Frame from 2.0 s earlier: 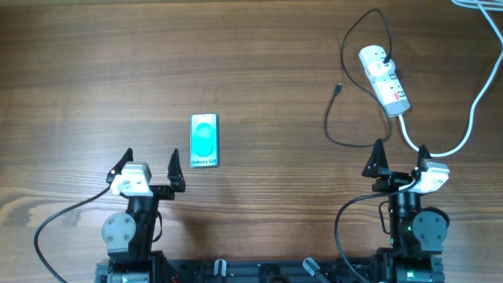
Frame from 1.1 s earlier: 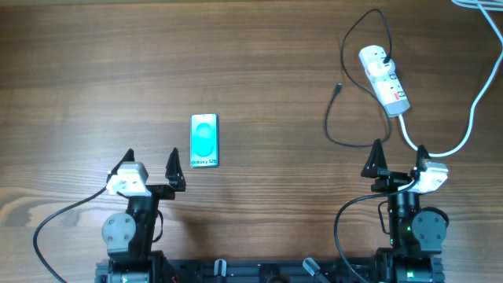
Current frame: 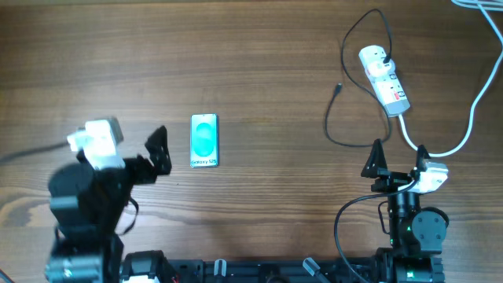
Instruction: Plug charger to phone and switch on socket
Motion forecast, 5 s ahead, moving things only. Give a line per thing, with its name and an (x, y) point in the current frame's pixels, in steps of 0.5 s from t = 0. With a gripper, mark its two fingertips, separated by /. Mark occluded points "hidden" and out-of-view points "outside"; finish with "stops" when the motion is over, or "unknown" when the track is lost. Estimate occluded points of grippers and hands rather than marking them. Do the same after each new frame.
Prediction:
robot's left gripper: (117, 132)/(163, 128) (159, 105)/(203, 106) (176, 114)/(216, 114) (182, 138)/(218, 136) (193, 143)/(227, 142) (194, 140)/(229, 138) (193, 142)/(222, 140) (197, 141)/(217, 140) (197, 142)/(217, 141) (199, 135)/(220, 133) (202, 124)/(224, 123)

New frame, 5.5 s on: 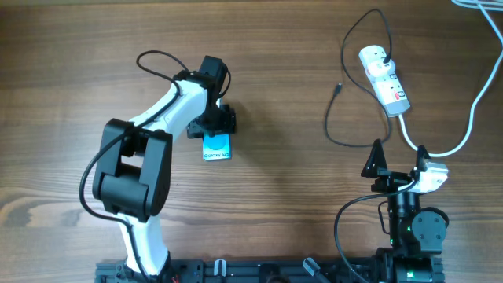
blue-screen Galaxy phone: (216, 133) (214, 134) (213, 137) (219, 131) (240, 107) (269, 83) (282, 79) (291, 83) (301, 89) (304, 91) (298, 98)
robot's left gripper: (204, 135)/(231, 132) (202, 137)/(227, 135) (205, 139)/(223, 137) (207, 133)/(226, 131) (233, 107)/(251, 101) (266, 88)/(280, 75) (278, 87)/(291, 72) (288, 93)/(303, 78) (297, 100)/(313, 86) (298, 100)/(313, 85) (292, 101)/(316, 80)
robot's right gripper: (378, 141)/(419, 146) (378, 141)/(419, 146) (378, 141)/(419, 146) (378, 141)/(419, 146) (381, 138)/(401, 148) (372, 139)/(381, 146) (316, 141)/(335, 137) (288, 104)/(306, 100) (294, 95)/(306, 93) (303, 94)/(305, 94) (302, 95)/(302, 95)

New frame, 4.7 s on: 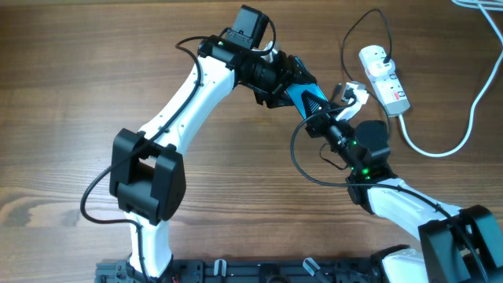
blue-screen Galaxy phone: (305, 91) (294, 102) (282, 114) (270, 125) (273, 127) (268, 127) (263, 127) (262, 126) (245, 118) (240, 115) (245, 116)
robot's left gripper: (298, 99)/(313, 84) (269, 95)/(296, 71) (208, 98)/(245, 82) (177, 116)/(217, 99) (236, 130)/(256, 107) (257, 140)/(268, 115) (261, 130)/(266, 119) (262, 122)/(263, 121) (248, 116)/(248, 115) (236, 113)/(236, 113) (248, 113)/(248, 113)
robot's right gripper: (305, 93)/(305, 93) (299, 103)/(299, 104) (283, 118)/(283, 119) (277, 124)/(277, 125) (278, 128)/(278, 129) (274, 122)/(274, 123) (266, 125)/(266, 126) (266, 125)/(266, 126) (266, 123)/(264, 135) (276, 114)/(292, 129) (317, 79)/(346, 97)

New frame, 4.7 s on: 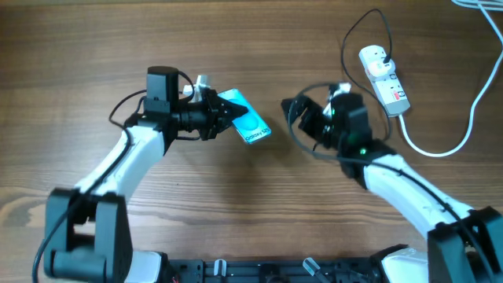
blue-screen Galaxy phone: (244, 116) (245, 116) (245, 116) (226, 108) (221, 106) (221, 106) (221, 107) (222, 103) (220, 89) (220, 80) (224, 81)
black charger cable: (359, 83) (359, 83) (359, 83) (357, 83) (356, 86) (355, 88) (354, 89) (347, 94) (333, 102) (324, 102) (320, 100)
robot's left gripper: (246, 112)/(246, 112) (248, 113)/(248, 112) (247, 113)/(247, 112) (228, 104)/(228, 104) (224, 103)/(224, 102) (224, 103)/(224, 102) (224, 103)/(224, 102) (225, 103)/(225, 102) (226, 85)/(226, 85) (224, 74)/(224, 74) (232, 79)/(232, 79)
robot's right gripper: (287, 99)/(310, 115) (324, 80)/(354, 97) (325, 88)/(349, 96) (326, 94)/(330, 95) (315, 109)/(324, 109) (303, 108)/(335, 111) (316, 108)/(324, 109) (309, 122)/(309, 122) (273, 138)/(273, 138) (257, 131)/(257, 131) (253, 130)/(253, 129)

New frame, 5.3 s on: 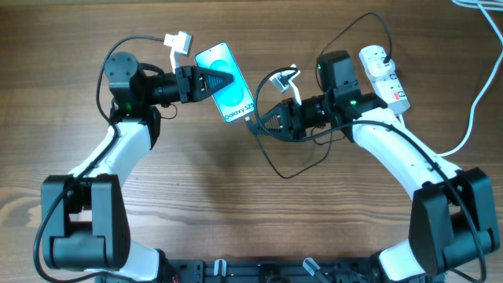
blue-screen Galaxy phone: (225, 82) (225, 81) (225, 81) (225, 80) (227, 81) (221, 79) (209, 74) stops
black charger cable: (319, 99) (318, 98) (319, 96) (319, 94) (320, 94) (328, 94) (344, 96) (348, 96) (348, 97) (349, 97) (337, 101)
robot's left gripper: (232, 79)/(232, 79) (235, 79)/(235, 79) (234, 77)/(234, 77) (233, 78)/(233, 78) (232, 75)/(232, 75) (234, 78)/(234, 78) (215, 71)/(215, 71) stops
robot's right gripper: (253, 129)/(253, 128) (251, 129)/(251, 128) (249, 126)/(249, 125) (251, 122)/(251, 122) (251, 120)/(251, 120) (252, 115)/(253, 115) (303, 117)/(303, 117) (303, 119)/(308, 119) (308, 124)/(308, 124) (310, 129)/(310, 129) (280, 138)/(280, 138)

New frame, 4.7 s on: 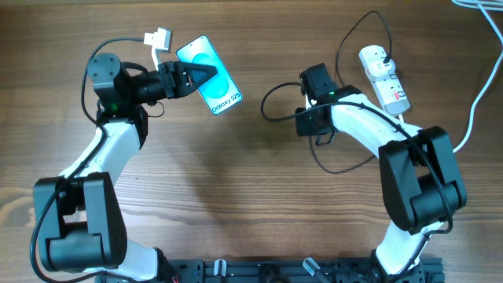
blue-screen Galaxy phone: (209, 75) (209, 75) (225, 78) (227, 80) (228, 81) (228, 81) (228, 81) (227, 80) (228, 85) (233, 89) (235, 93)
black charger cable: (350, 97) (328, 104) (323, 98) (320, 99) (318, 100) (318, 100) (318, 99) (317, 98) (318, 100) (321, 102) (322, 102)
robot's left gripper: (215, 71)/(215, 71) (215, 71)/(215, 71) (231, 75)/(231, 75) (234, 77)/(234, 77) (235, 78)/(235, 78) (235, 78)/(235, 78) (237, 78)/(237, 78) (235, 78)/(235, 78) (236, 83)/(236, 83) (241, 88)/(241, 88) (243, 90)/(243, 90)
robot's right gripper: (308, 129)/(308, 129) (269, 141)/(269, 141) (259, 126)/(259, 126) (253, 129)/(253, 128) (252, 130)/(252, 129) (252, 130)/(252, 130) (251, 129)/(251, 129) (249, 126)/(249, 126) (249, 128)/(249, 128) (250, 128)/(250, 128) (251, 131)/(252, 130)

